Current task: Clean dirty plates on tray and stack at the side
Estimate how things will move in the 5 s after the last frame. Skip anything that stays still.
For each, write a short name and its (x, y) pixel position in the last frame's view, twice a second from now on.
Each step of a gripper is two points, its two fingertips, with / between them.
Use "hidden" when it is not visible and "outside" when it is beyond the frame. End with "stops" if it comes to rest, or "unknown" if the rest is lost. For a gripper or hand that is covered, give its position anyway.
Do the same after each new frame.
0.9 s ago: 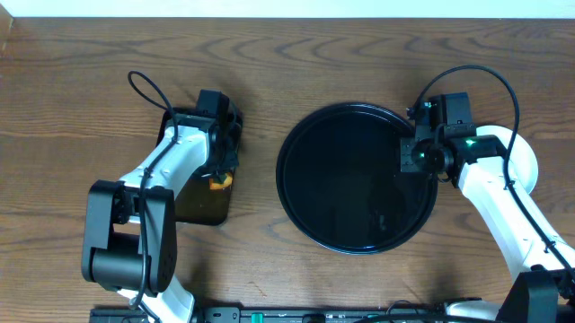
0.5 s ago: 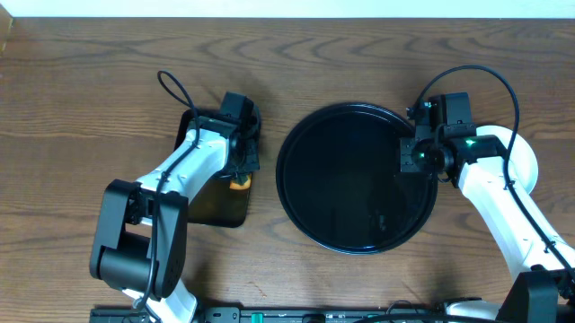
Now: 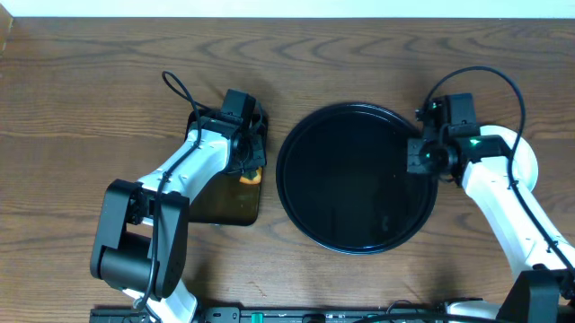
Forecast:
round black tray: (357, 178) (357, 178) (354, 178) (349, 178) (344, 179) stops
robot's left gripper: (249, 162)/(251, 162) (233, 161)/(249, 159) (218, 164)/(236, 162) (218, 164)/(236, 162) (212, 159)/(239, 157) (174, 169)/(209, 164) (170, 190)/(210, 188) stops
robot's right gripper: (408, 156)/(422, 156) (429, 156)/(443, 158) (426, 161)/(436, 163) (411, 164)/(422, 166) (415, 144)/(440, 148) (403, 152)/(450, 151) (408, 182)/(458, 184) (408, 183)/(458, 185) (426, 160)/(479, 158) (433, 171)/(486, 169) (417, 186)/(466, 181)

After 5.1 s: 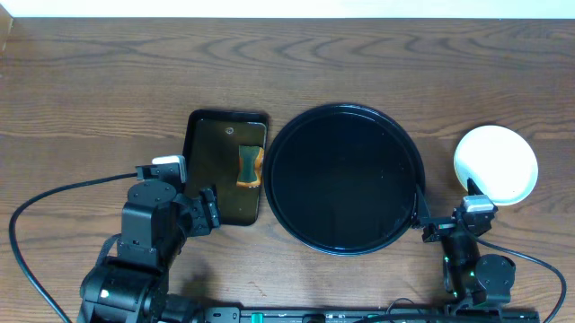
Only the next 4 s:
robot's left gripper: (170, 191)/(211, 188) (170, 191)/(211, 188) (171, 191)/(211, 188) (152, 202)/(190, 193) (156, 189)/(192, 181) (161, 186)/(199, 183) stops

